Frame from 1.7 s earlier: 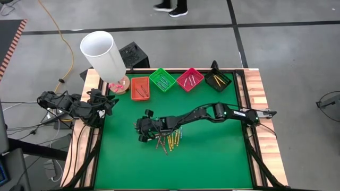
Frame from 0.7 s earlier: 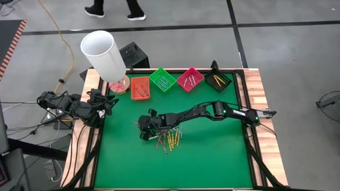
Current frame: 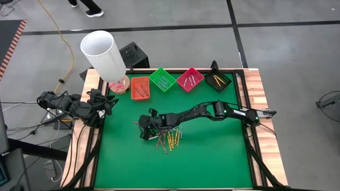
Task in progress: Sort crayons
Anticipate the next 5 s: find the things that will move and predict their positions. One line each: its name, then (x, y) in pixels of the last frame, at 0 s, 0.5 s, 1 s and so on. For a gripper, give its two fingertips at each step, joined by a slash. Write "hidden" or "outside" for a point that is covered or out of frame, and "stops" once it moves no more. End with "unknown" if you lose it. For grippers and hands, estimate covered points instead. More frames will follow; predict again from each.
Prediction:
brown crayon: (140, 124) (137, 116) (134, 108) (132, 103) hidden hidden hidden hidden (138, 92) stops
robot's right gripper: (143, 124)/(144, 124) (140, 118)/(140, 118) (135, 110)/(135, 110) (134, 97)/(134, 97) (140, 86)/(140, 86) (142, 87)/(142, 87) (142, 87)/(143, 87) (142, 87)/(143, 86) (141, 87)/(143, 85) (147, 94)/(148, 92) (175, 114)/(175, 111)

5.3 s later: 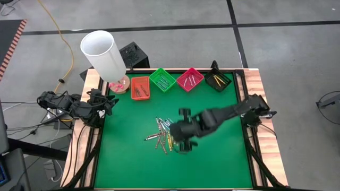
robot's right gripper: (176, 132)/(176, 128) (164, 140)/(164, 137) (164, 135)/(165, 133) (163, 141)/(165, 139) (162, 141)/(164, 136) (162, 139)/(164, 134) (161, 144)/(164, 139) (161, 145)/(163, 140) (162, 144)/(165, 140) (163, 142)/(163, 142) (156, 140)/(156, 140)

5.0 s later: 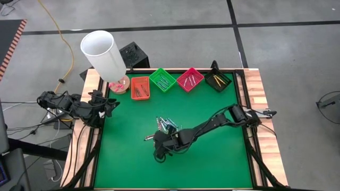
brown crayon: hidden (146, 120) (141, 98) (140, 91) (142, 90) stops
robot's right gripper: (156, 140)/(156, 140) (142, 115)/(142, 115) (137, 92)/(137, 92) (138, 85)/(138, 85) (141, 82)/(141, 82) (142, 83)/(142, 82) (142, 86)/(143, 86) (139, 88)/(141, 86) (140, 97)/(143, 94) (153, 131)/(154, 126) (153, 147)/(151, 143)

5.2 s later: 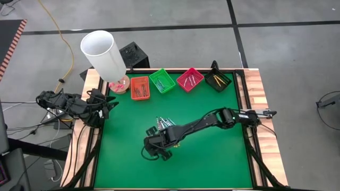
brown crayon: hidden hidden hidden hidden hidden hidden (134, 100) (136, 90) (139, 90) stops
robot's right gripper: (155, 148)/(153, 144) (156, 145)/(154, 141) (157, 144)/(156, 141) (155, 143)/(155, 142) (145, 141)/(145, 141) (132, 123)/(132, 122) (129, 95)/(129, 95) (135, 83)/(135, 82) (137, 86)/(137, 86) (139, 85)/(139, 85) (140, 87)/(141, 85)

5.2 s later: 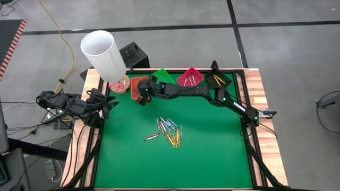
brown crayon: (152, 136) (152, 136) (152, 136) hidden hidden hidden hidden hidden hidden hidden (134, 90)
robot's right gripper: (138, 90)/(140, 88) (141, 117)/(141, 114) (144, 134)/(143, 130) (147, 139)/(146, 136) (147, 137)/(146, 134) (148, 134)/(148, 134) (145, 134)/(145, 134) (139, 130)/(139, 130) (131, 116)/(131, 116) (127, 97)/(127, 97) (131, 83)/(131, 83)

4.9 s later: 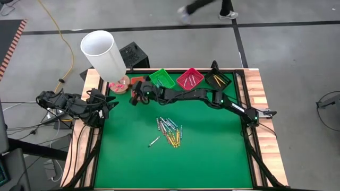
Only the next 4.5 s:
robot's right gripper: (130, 85)/(130, 85) (132, 84)/(132, 84) (135, 85)/(135, 84) (137, 86)/(137, 86) (137, 87)/(139, 86) (134, 86)/(136, 84) (139, 95)/(140, 91) (153, 110)/(154, 106) (172, 127)/(172, 122) (179, 140)/(180, 135)

